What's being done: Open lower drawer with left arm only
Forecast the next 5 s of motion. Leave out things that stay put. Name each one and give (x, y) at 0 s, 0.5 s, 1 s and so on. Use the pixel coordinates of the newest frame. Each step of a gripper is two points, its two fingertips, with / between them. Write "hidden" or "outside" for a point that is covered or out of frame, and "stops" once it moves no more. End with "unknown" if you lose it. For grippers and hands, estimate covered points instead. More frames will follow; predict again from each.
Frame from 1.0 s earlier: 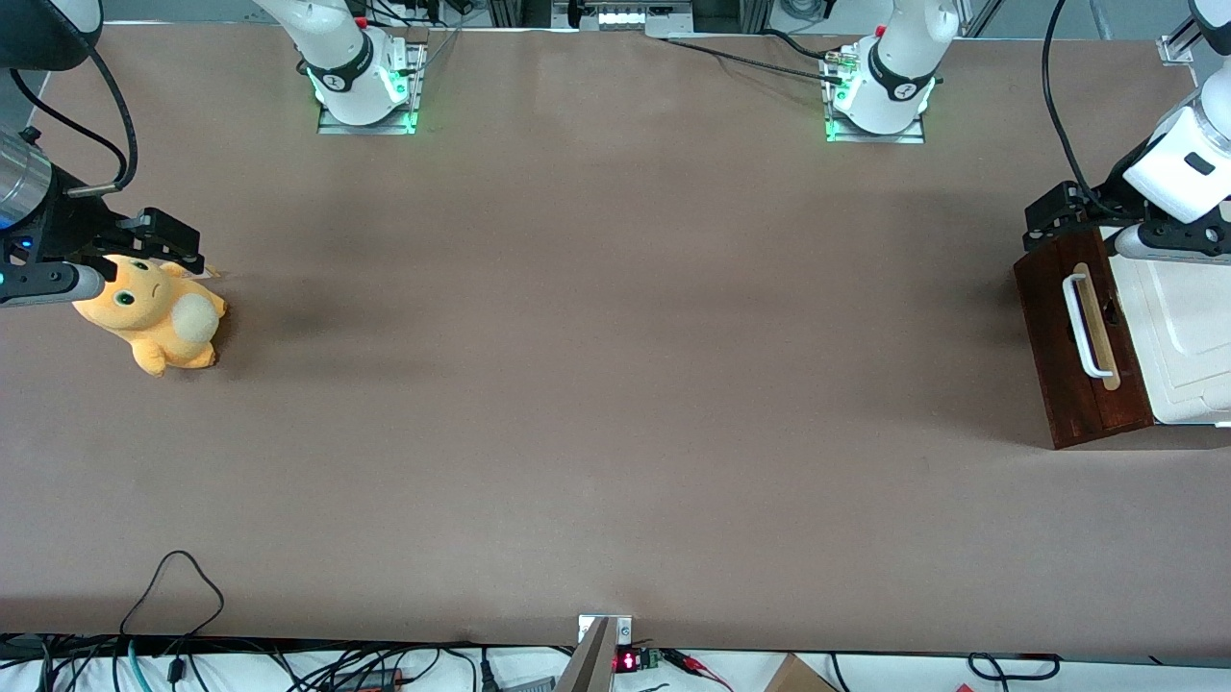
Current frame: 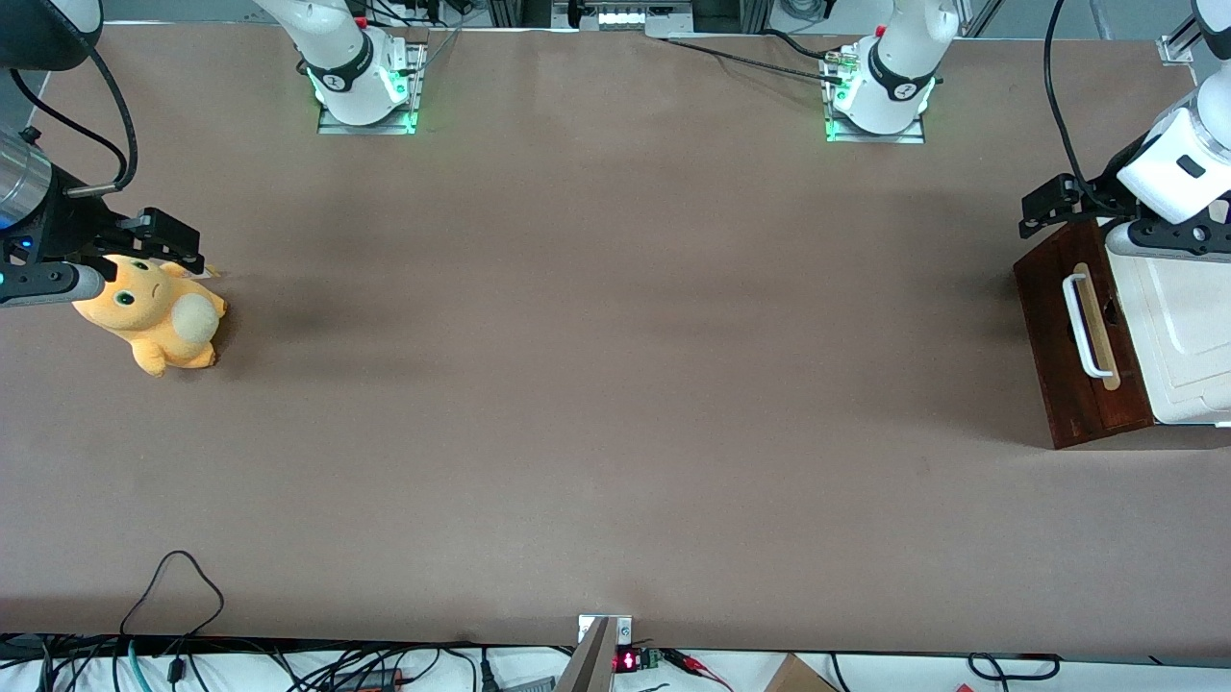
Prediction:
gripper: (1023, 233)/(1096, 238) (1028, 239)/(1103, 245) (1052, 264)/(1140, 261) (1029, 274)/(1100, 266) (1047, 282)/(1110, 273) (1034, 288)/(1092, 279) (1034, 308)/(1079, 292) (1068, 314)/(1113, 298) (1073, 317)/(1109, 305) (1083, 319)/(1104, 312) (1089, 319)/(1098, 316)

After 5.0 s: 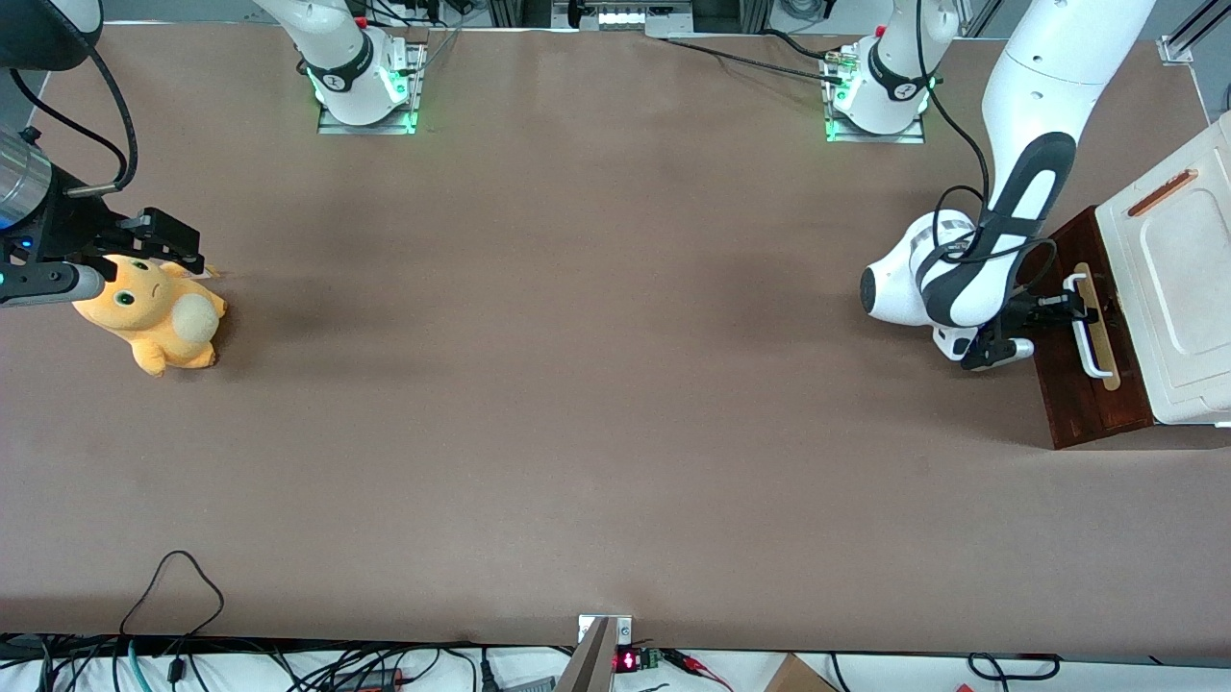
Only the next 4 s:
dark wooden drawer with white handle: (1144, 327) (1137, 327) (1110, 328) (1086, 329) stops
gripper: (1088, 319)/(1098, 316) (1086, 320)/(1095, 317) (1050, 325)/(1059, 321) (1015, 332)/(1024, 329) (965, 334)/(1005, 320) (959, 309)/(1031, 294) (1005, 265)/(1079, 263) (1024, 243)/(1100, 246) (1023, 243)/(1098, 246)

